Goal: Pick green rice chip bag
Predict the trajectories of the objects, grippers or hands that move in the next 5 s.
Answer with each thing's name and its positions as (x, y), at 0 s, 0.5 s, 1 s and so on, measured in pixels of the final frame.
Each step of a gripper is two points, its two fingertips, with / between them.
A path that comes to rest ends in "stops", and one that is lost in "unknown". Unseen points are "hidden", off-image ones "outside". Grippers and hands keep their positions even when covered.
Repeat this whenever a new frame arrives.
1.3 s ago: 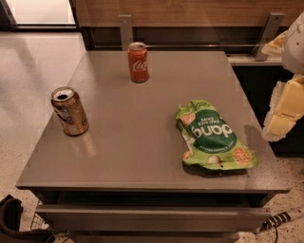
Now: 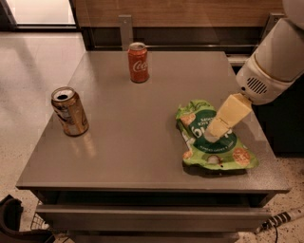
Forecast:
green rice chip bag: (214, 137) (214, 137) (214, 137) (213, 136) (213, 135) (213, 133) (213, 133) (213, 133) (215, 128) (219, 120) (222, 112)
robot gripper: (209, 139)/(247, 88) (194, 140)/(235, 101) (184, 143)/(227, 112) (185, 143)/(223, 117) (188, 142)/(216, 122) (191, 141)/(210, 126) (191, 141)/(210, 126) (191, 141)/(210, 126) (194, 136)/(213, 121) (198, 129)/(218, 113) (202, 121)/(222, 105)

